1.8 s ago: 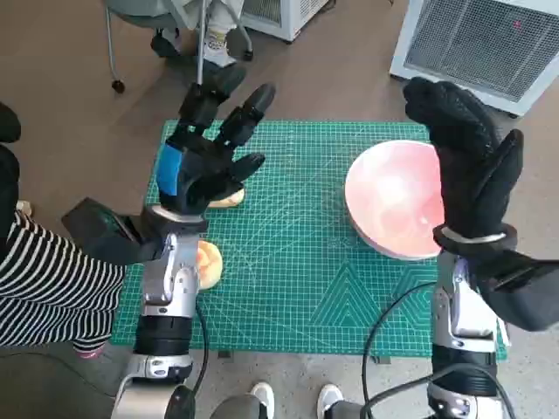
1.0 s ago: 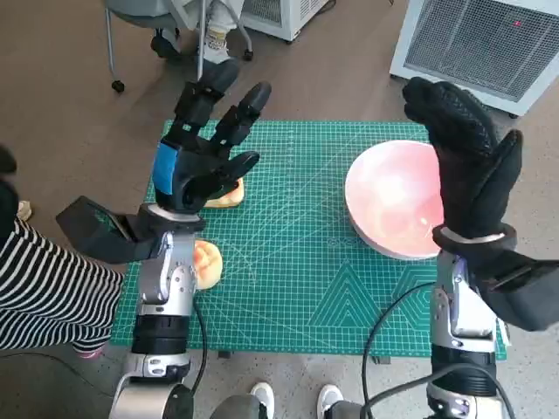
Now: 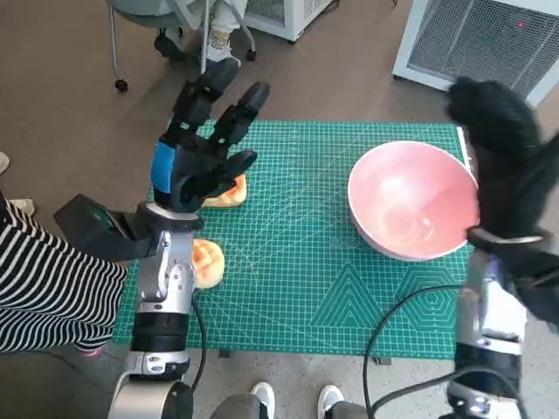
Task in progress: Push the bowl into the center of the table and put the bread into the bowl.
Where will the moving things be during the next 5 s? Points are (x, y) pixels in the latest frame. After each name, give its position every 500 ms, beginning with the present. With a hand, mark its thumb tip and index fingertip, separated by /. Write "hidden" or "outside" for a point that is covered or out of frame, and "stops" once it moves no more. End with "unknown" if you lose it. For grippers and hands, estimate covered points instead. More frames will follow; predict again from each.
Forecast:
pink bowl: (411, 200) (411, 200) (411, 200) (405, 200) (399, 201) (377, 204) (351, 209) (339, 213) (334, 215) stops
hand on the left: (252, 155)/(232, 63) (238, 151)/(215, 61) (238, 151)/(216, 61) (234, 153)/(212, 63) (230, 155)/(208, 64) (225, 157)/(200, 67) (221, 159)/(194, 72) (221, 160)/(194, 73) (224, 161)/(197, 73) (229, 162)/(205, 75) (239, 154)/(224, 69)
hand on the right: (557, 138)/(460, 85) (557, 144)/(540, 90) (557, 153)/(540, 128) (542, 155)/(514, 137) (526, 158)/(487, 146) (493, 154)/(452, 146) (459, 148)/(419, 142) (443, 145)/(403, 141) (445, 138)/(405, 134) (486, 115)/(437, 98) (490, 130)/(410, 91)

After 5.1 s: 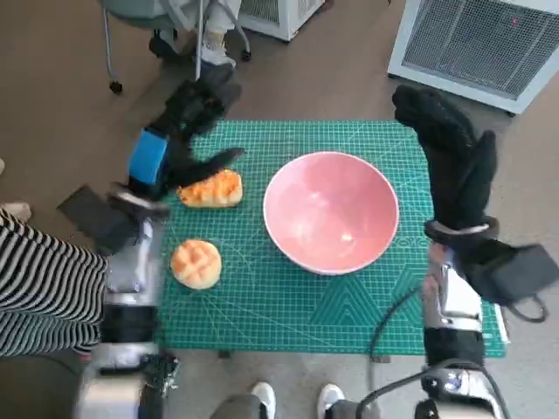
rectangular bread: (212, 188) (212, 188) (212, 188) (212, 188) (212, 188) (212, 189) (211, 193) (211, 199) stops
hand on the left: (241, 152)/(229, 68) (212, 119)/(210, 42) (210, 147)/(210, 86) (208, 175)/(211, 129) (206, 198)/(212, 165) (204, 202)/(215, 167) (202, 205)/(218, 171) (202, 207)/(222, 174) (204, 210)/(223, 176) (204, 212)/(224, 177) (206, 215)/(224, 178)
hand on the right: (489, 134)/(402, 91) (489, 147)/(392, 100) (491, 145)/(394, 99) (493, 144)/(397, 98) (497, 145)/(399, 98) (510, 154)/(405, 100) (520, 161)/(409, 102) (522, 164)/(411, 102) (521, 165)/(411, 104) (521, 168)/(413, 107) (519, 169)/(412, 109)

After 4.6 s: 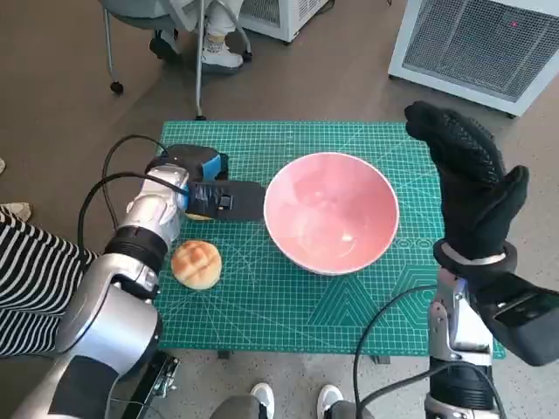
rectangular bread: (212, 200) (215, 201) (217, 202) (219, 203) (224, 201) (232, 191) (257, 148) (294, 161) (317, 177) (318, 197) (320, 217)
hand on the left: (204, 212)/(224, 177) (206, 215)/(224, 178) (208, 219)/(224, 178) (210, 222)/(224, 179) (213, 220)/(229, 178) (223, 211)/(237, 167) (249, 172)/(264, 120) (278, 178)/(306, 132) (289, 186)/(327, 139) (275, 196)/(315, 136) (260, 206)/(303, 134)

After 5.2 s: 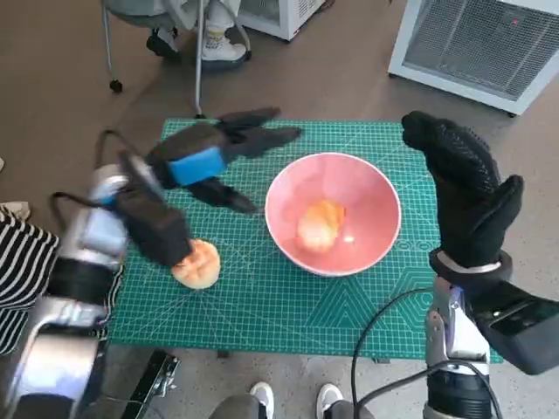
round bread bun: (197, 264) (197, 264) (197, 264) (197, 264) (201, 257) (201, 249) (196, 234) (197, 202) (238, 176) (307, 179) (325, 204)
hand on the left: (254, 209)/(299, 133) (227, 235)/(272, 162) (200, 260)/(245, 191) (173, 285)/(218, 221) (197, 284)/(230, 223) (205, 274)/(233, 226) (201, 258)/(228, 222) (205, 228)/(230, 191) (244, 205)/(273, 165) (308, 208)/(346, 169) (321, 234)/(373, 187)
hand on the right: (516, 179)/(411, 119) (514, 179)/(409, 119) (512, 178)/(408, 120) (509, 178)/(406, 120) (508, 179)/(405, 122) (510, 182)/(407, 125) (511, 184)/(408, 127) (512, 184)/(409, 128) (512, 185)/(409, 129) (515, 188)/(412, 130) (522, 192)/(418, 132)

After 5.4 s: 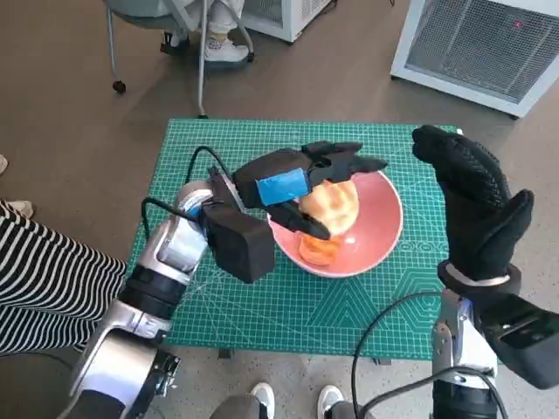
round bread bun: (329, 205) (321, 187) (329, 189) stops
hand on the left: (328, 236)/(385, 164) (336, 214)/(379, 120) (298, 172)/(323, 46) (269, 161)/(286, 19) (244, 161)/(251, 15) (225, 161)/(221, 14) (232, 169)/(232, 28) (238, 174)/(241, 40) (244, 176)/(246, 47) (246, 180)/(248, 52) (246, 183)/(249, 57)
hand on the right: (527, 194)/(421, 133) (531, 189)/(423, 128) (545, 172)/(432, 109) (552, 154)/(436, 88) (547, 133)/(432, 70) (539, 114)/(426, 56) (529, 115)/(420, 61) (525, 117)/(418, 66) (522, 122)/(415, 70) (515, 128)/(410, 76) (507, 131)/(406, 80)

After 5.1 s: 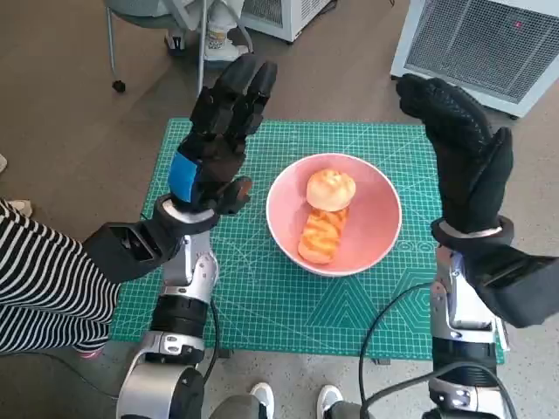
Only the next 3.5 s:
hand on the left: (246, 183)/(250, 58) (245, 181)/(248, 56) (244, 180)/(247, 53) (243, 178)/(245, 50) (241, 176)/(245, 49) (240, 175)/(246, 49) (238, 174)/(244, 47) (237, 172)/(242, 44)

